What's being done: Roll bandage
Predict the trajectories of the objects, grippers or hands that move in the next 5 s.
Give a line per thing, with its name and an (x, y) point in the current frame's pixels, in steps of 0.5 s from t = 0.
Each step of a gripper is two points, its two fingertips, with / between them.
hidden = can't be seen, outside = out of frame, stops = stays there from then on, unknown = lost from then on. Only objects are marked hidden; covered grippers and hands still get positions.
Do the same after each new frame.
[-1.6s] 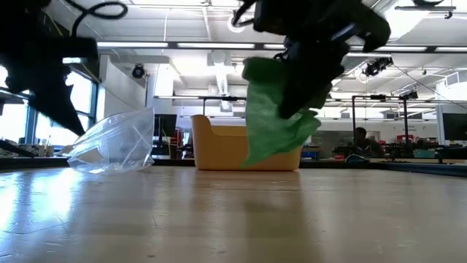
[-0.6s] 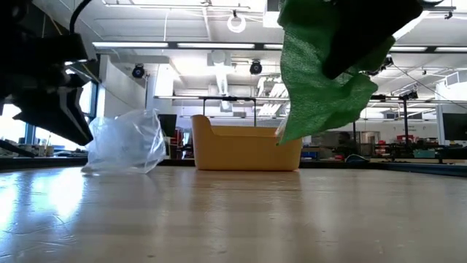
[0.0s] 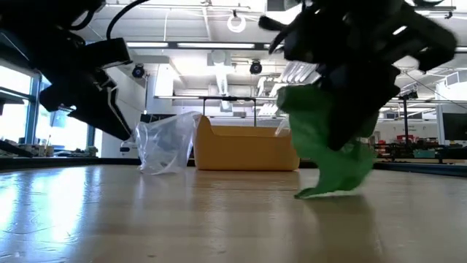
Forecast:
green bandage: (330, 137) (337, 159) (341, 172) stops
clear plastic zip bag: (166, 144) (166, 144) (159, 141) (181, 128) (209, 123) (212, 136) (217, 141) (216, 143) (220, 139) (217, 129) (208, 117)
robot's left gripper: (133, 132)/(131, 136) (111, 165)/(112, 170) (145, 147)/(145, 147) (113, 84)/(111, 84) (139, 68)/(134, 67) (189, 82)/(191, 79) (196, 157)/(199, 157) (194, 179)/(196, 178) (192, 179)/(193, 179) (169, 67)/(170, 67) (206, 55)/(209, 51)
robot's right gripper: (329, 148)/(321, 150) (219, 92)/(226, 105) (169, 134)/(182, 147) (171, 96)/(171, 96) (257, 137)/(257, 138) (247, 108)/(247, 128) (286, 61)/(283, 81) outside/(269, 3) (256, 121)/(247, 115) (265, 120)/(265, 120) (232, 75)/(232, 75)

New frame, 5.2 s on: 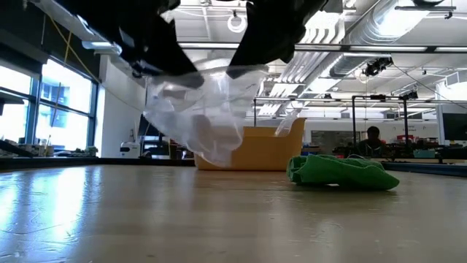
green bandage: (341, 172) (341, 172) (339, 171) (322, 135) (270, 51) (232, 26) (248, 77) (239, 95) (230, 112) (221, 129) (223, 133)
clear plastic zip bag: (204, 113) (198, 121) (181, 127) (175, 128) (192, 110) (199, 89) (171, 86) (182, 96) (192, 105) (203, 115) (212, 113)
robot's left gripper: (202, 82)/(206, 79) (185, 100)/(185, 100) (159, 114)/(159, 114) (160, 114)/(160, 114) (182, 96)/(182, 96) (200, 73)/(200, 73) (214, 61)/(214, 61) (218, 62)/(218, 62) (232, 57)/(232, 57) (217, 76)/(217, 76) (228, 51)/(228, 51)
robot's right gripper: (231, 74)/(231, 74) (249, 76)/(249, 77) (343, 129)/(333, 131) (340, 186)/(330, 179) (270, 16)/(269, 19) (247, 51)/(247, 50) (262, 78)/(261, 78) (255, 87)/(256, 87) (226, 77)/(230, 82) outside/(246, 8) (248, 57)/(242, 58)

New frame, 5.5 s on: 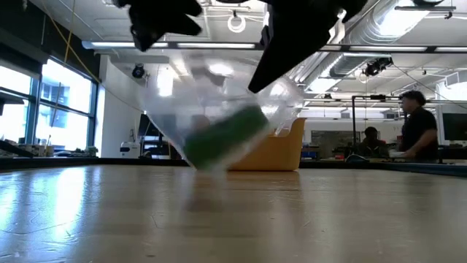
green bandage: (225, 137) (226, 134) (231, 132) (246, 127) (220, 145) (239, 138) (249, 132) (248, 132) (246, 136) (245, 140) (250, 138)
clear plastic zip bag: (221, 111) (219, 110) (219, 110) (228, 104) (209, 114) (220, 112) (231, 109) (233, 108) (230, 108) (228, 109) (233, 109)
robot's left gripper: (204, 31)/(205, 15) (174, 30)/(175, 25) (194, 55)/(194, 53) (198, 37)/(198, 37) (187, 56)/(187, 56) (199, 40)/(199, 39) (176, 28)/(176, 27) (198, 31)/(198, 30) (192, 32)/(192, 31) (195, 28)/(194, 27) (194, 22)/(193, 19)
robot's right gripper: (252, 88)/(252, 88) (239, 66)/(239, 66) (240, 61)/(240, 61) (285, 29)/(275, 37) (212, 29)/(215, 36) (213, 42)/(213, 43) (213, 41)/(213, 41) (212, 36)/(212, 36) (212, 37)/(212, 37) (217, 46)/(217, 46) (220, 43)/(220, 43)

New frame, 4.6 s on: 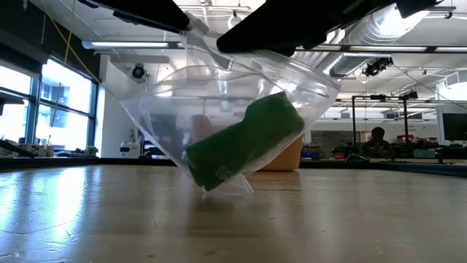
green bandage: (244, 141) (252, 134) (258, 122) (262, 128) (263, 128) (264, 125) (253, 132) (236, 144) (229, 140) (220, 136) (208, 135)
clear plastic zip bag: (228, 109) (235, 107) (241, 99) (240, 100) (239, 100) (240, 98) (232, 102) (219, 107) (216, 104) (209, 101) (200, 99)
robot's left gripper: (192, 26)/(189, 22) (194, 22)/(193, 21) (214, 7)/(214, 7) outside (203, 9)/outside (205, 11)/(204, 8) (188, 26)/(188, 25) (185, 28)/(185, 26) (168, 9)/outside (177, 13)/(177, 12) outside
robot's right gripper: (218, 49)/(218, 49) (221, 32)/(221, 32) (223, 18)/(223, 18) (224, 21)/(224, 21) (223, 17)/(223, 17) (222, 13)/(222, 13) (243, 22)/(237, 29) (207, 37)/(208, 39) (207, 36)/(207, 36) (203, 28)/(203, 28) (203, 26)/(203, 26)

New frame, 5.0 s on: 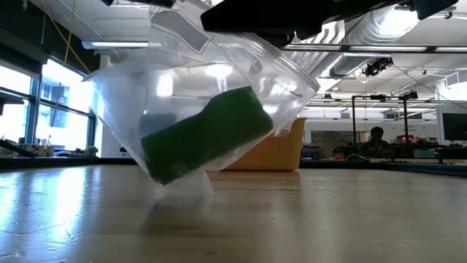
green bandage: (207, 134) (217, 138) (220, 137) (219, 136) (239, 108) (241, 98) (237, 110) (239, 119) (207, 122) (189, 128) (204, 125)
clear plastic zip bag: (199, 99) (205, 102) (206, 101) (207, 101) (216, 85) (217, 81) (216, 90) (214, 96) (183, 94) (175, 95) (192, 93)
robot's left gripper: outside outside (195, 19)/(192, 12) (179, 9)/(177, 3) (182, 9)/(182, 9) (186, 2)/(186, 2) (190, 6)/(190, 6) (187, 5)/(187, 5) outside outside outside
robot's right gripper: (203, 26)/(203, 26) (203, 29)/(203, 29) (202, 26)/(202, 26) (203, 27)/(203, 27) (207, 40)/(209, 43) (218, 9)/(214, 14) outside (192, 15)/(193, 16) (264, 62)/(263, 62) (307, 40)/(300, 43) (221, 18)/(221, 28)

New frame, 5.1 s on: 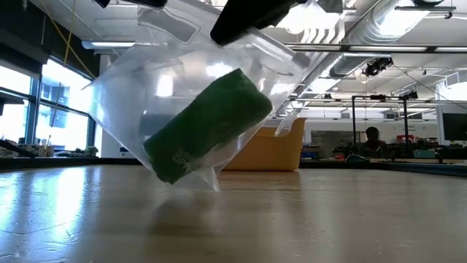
green bandage: (207, 125) (255, 111) (259, 123) (263, 141) stops
clear plastic zip bag: (195, 93) (248, 98) (259, 115) (263, 129) stops
robot's left gripper: outside (117, 59)/(117, 55) (114, 58)/(115, 55) (120, 50)/(121, 44) outside (118, 17)/(118, 17) (128, 13)/(128, 13) (123, 60)/(123, 60) (124, 72)/(124, 72) (126, 77)/(126, 77) (126, 77)/(126, 77)
robot's right gripper: (216, 37)/(216, 41) (253, 59)/(253, 59) (262, 94)/(262, 94) (268, 92)/(275, 95) (335, 36)/(335, 41) (375, 8)/(372, 12) (379, 59)/(378, 59) (382, 53)/(382, 53) (383, 53)/(383, 53) (368, 70)/(368, 70) (368, 70)/(368, 70)

